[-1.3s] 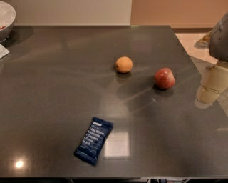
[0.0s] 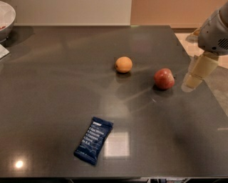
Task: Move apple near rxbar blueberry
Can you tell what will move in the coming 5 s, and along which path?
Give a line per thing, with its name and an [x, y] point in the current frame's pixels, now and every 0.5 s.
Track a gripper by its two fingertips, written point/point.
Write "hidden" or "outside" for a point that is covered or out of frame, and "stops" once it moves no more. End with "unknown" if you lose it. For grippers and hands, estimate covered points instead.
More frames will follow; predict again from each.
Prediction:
red apple: [165, 79] [165, 79] [165, 79] [165, 79] [165, 76] [163, 78] [155, 79] [148, 86] [141, 93] [136, 100] [133, 106]
robot gripper: [186, 89]/[187, 39] [175, 87]/[177, 45] [169, 86]/[170, 50] [167, 87]/[167, 57] [164, 85]/[162, 67] [162, 87]/[160, 68] [155, 88]/[151, 69] [149, 96]/[143, 74] [144, 105]/[136, 81] [139, 112]/[129, 88] [136, 118]/[126, 94]

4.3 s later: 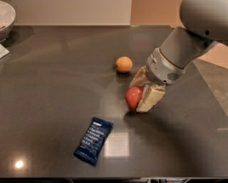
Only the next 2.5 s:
red apple: [137, 98] [134, 104] [132, 110] [130, 114] [129, 114] [128, 113]
robot gripper: [140, 110]/[131, 86] [137, 116]/[127, 92] [136, 122]/[125, 97] [135, 127]/[123, 101] [133, 127]/[122, 101] [132, 126]/[121, 100]

